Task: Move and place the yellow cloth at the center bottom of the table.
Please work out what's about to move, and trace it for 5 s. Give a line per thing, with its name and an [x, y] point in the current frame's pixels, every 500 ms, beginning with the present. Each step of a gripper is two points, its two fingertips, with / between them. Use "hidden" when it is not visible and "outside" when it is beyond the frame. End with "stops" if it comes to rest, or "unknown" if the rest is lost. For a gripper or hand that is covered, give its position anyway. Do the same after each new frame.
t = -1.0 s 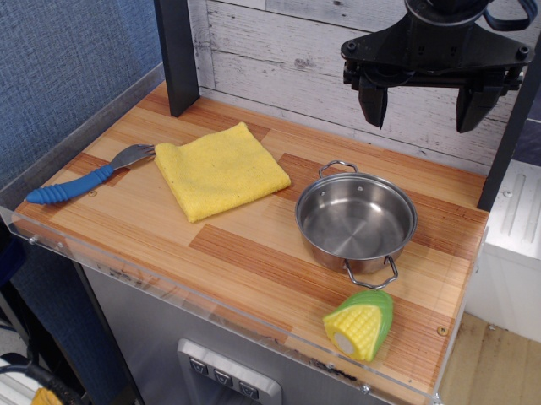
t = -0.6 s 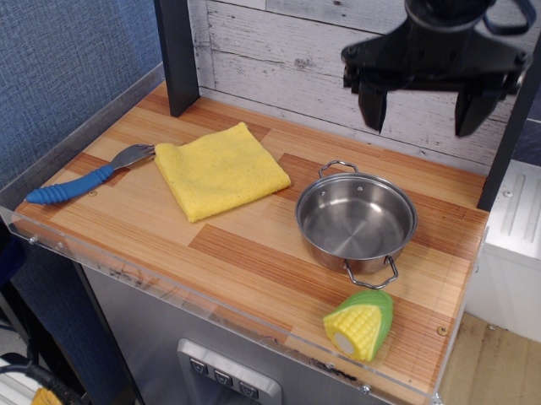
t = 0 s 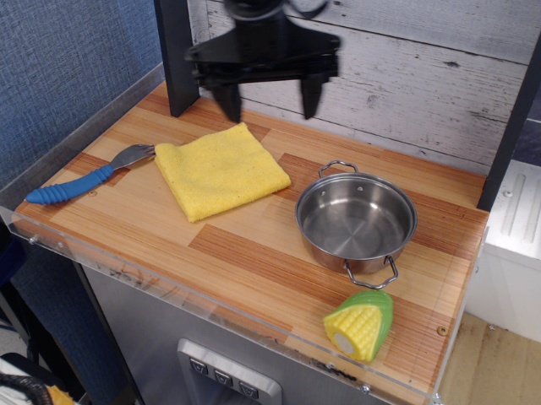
yellow cloth: [221, 171] [221, 171] [221, 171] [221, 171] [221, 170] [232, 187] [251, 216] [241, 240] [223, 256] stops
steel pot: [356, 223] [356, 223] [356, 223] [356, 223] [356, 223] [361, 226] [369, 230] [377, 237] stops
black robot gripper: [236, 121]/[309, 119] [209, 152]/[273, 145] [190, 167]/[249, 159] [198, 179]/[253, 170] [200, 181]/[253, 172] [213, 196]/[268, 190] [235, 224]/[293, 221] [219, 250]/[281, 247] [194, 270]/[259, 265] [187, 259]/[253, 252] [179, 240]/[248, 227]

